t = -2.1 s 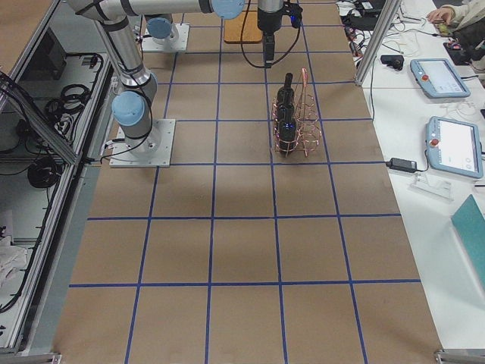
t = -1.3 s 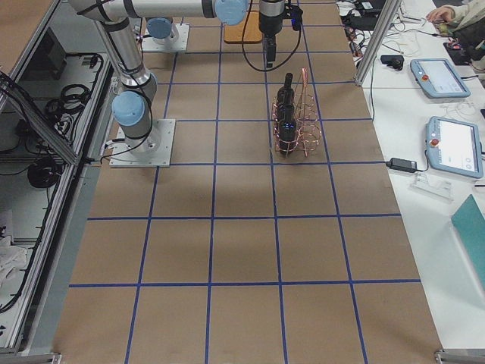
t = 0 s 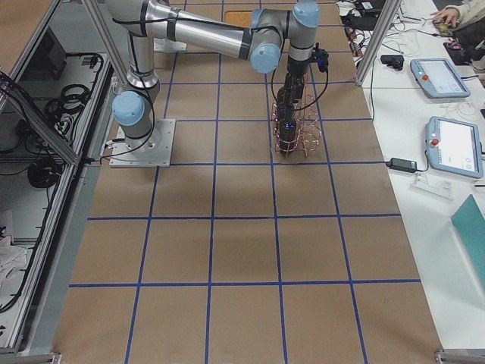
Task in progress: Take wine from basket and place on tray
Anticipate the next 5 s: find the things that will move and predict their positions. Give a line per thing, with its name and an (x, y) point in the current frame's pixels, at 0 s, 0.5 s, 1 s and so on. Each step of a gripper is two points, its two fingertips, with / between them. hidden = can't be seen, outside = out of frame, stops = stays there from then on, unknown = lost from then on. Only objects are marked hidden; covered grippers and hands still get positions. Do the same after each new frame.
dark wine bottle: (286, 115) (286, 115) (286, 115) (286, 112) (280, 95) (273, 77) (264, 58) (259, 51) (257, 55) (256, 57) (255, 58)
right gripper: (293, 99)/(292, 93) (290, 98)/(290, 94) (289, 98)/(289, 94) (287, 94)/(287, 91) (280, 73)/(280, 70) (272, 53)/(272, 50) (262, 35)/(262, 31) (256, 28)/(256, 25) (255, 35)/(255, 32) stops

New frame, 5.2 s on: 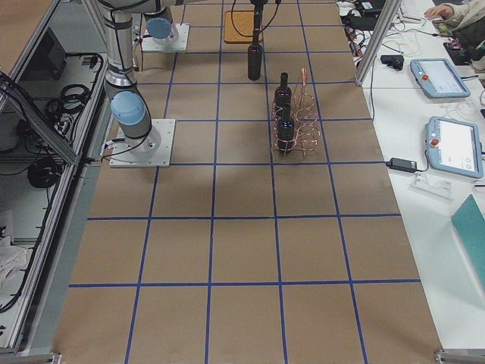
dark wine bottle: (255, 59) (255, 59) (255, 59) (255, 59) (255, 59) (255, 55) (255, 48) (252, 17) (247, 11) (241, 7) (240, 9)
right gripper: (256, 39)/(256, 36) (256, 37)/(256, 34) (256, 36)/(256, 32) (255, 34)/(255, 29) (250, 36)/(250, 31) (241, 33)/(241, 29) (231, 30)/(231, 26) (230, 30)/(230, 26) (232, 30)/(232, 26) (233, 30)/(233, 27) (247, 31)/(247, 27)
left gripper: outside outside outside (267, 33)/(267, 29) (259, 38)/(259, 34) (257, 35)/(257, 31) (257, 30)/(257, 27) outside outside outside outside

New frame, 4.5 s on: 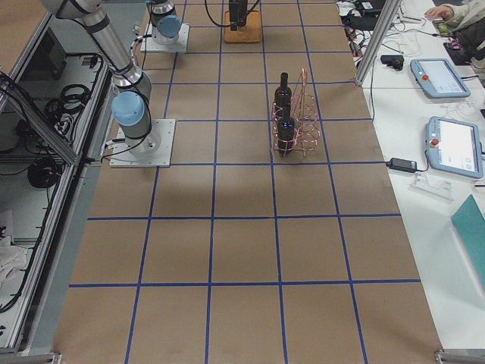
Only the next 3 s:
right gripper: (233, 30)/(233, 27) (247, 31)/(247, 27) (259, 33)/(259, 29) (265, 37)/(265, 32) stops

